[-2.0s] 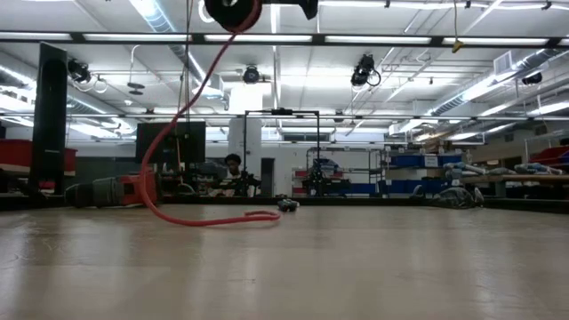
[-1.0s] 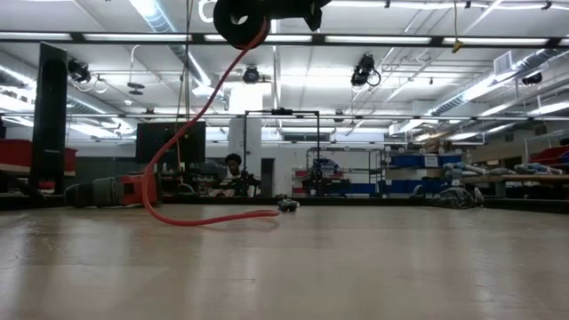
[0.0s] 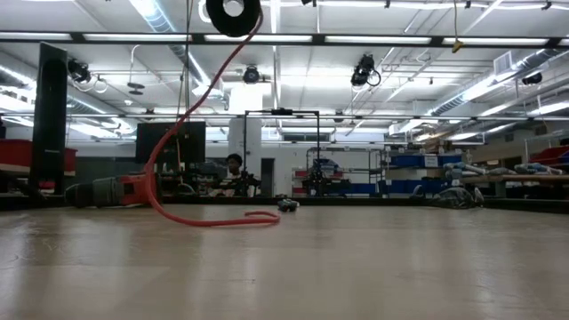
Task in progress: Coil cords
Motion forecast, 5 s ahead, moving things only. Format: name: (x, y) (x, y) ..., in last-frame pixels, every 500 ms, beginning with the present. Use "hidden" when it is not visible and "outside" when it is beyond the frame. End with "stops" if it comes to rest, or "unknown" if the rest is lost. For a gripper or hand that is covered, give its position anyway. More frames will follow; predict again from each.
red cord: (164, 139) (160, 140) (192, 140) (218, 136) (216, 130) (230, 127) (231, 127) (232, 128) (241, 127) (237, 129) (183, 145)

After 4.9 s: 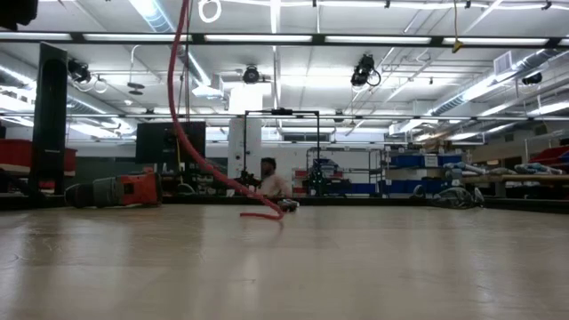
red cord: (186, 145) (173, 145) (161, 144) (148, 144) (155, 144) (161, 145) (207, 139) (253, 133) (286, 126) (270, 116) (253, 106)

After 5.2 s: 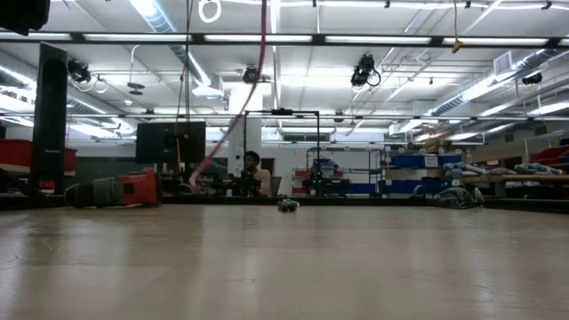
red cord: (246, 102) (221, 100) (217, 103) (221, 106) (217, 107) (209, 104) (257, 118) (282, 131) (286, 135) (287, 135) (281, 134)

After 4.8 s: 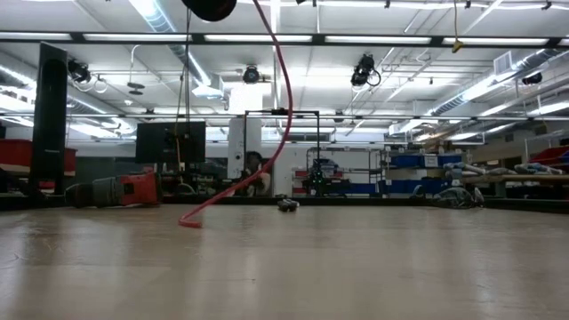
red cord: (285, 135) (276, 133) (265, 135) (250, 122) (230, 112) (195, 99) (184, 85) (182, 87) (190, 95) (199, 102) (221, 110)

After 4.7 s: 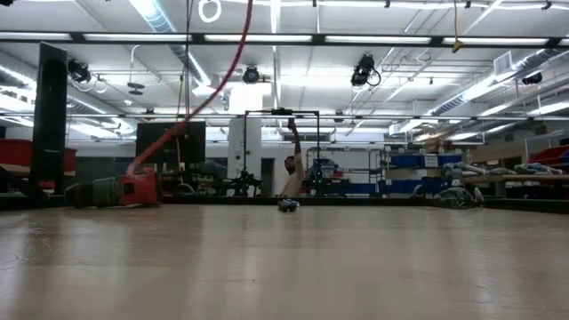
red cord: (203, 105) (232, 113) (262, 122) (275, 126) (276, 126) (278, 127) (277, 125) (274, 122) (271, 119) (247, 106) (214, 88)

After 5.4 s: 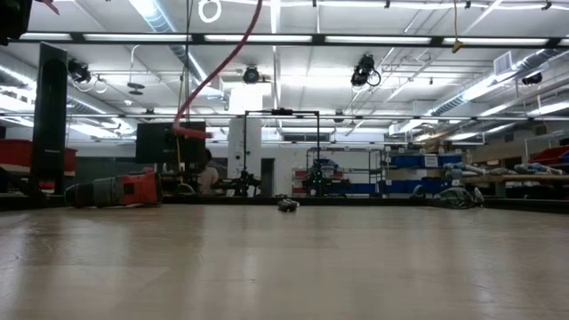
red cord: (208, 79) (154, 85) (156, 88) (178, 87) (190, 85) (199, 88) (206, 95) (212, 101) (269, 122) (285, 115) (289, 117)
black spool: hidden hidden hidden hidden hidden hidden hidden hidden (204, 5) (208, 13) (213, 23)

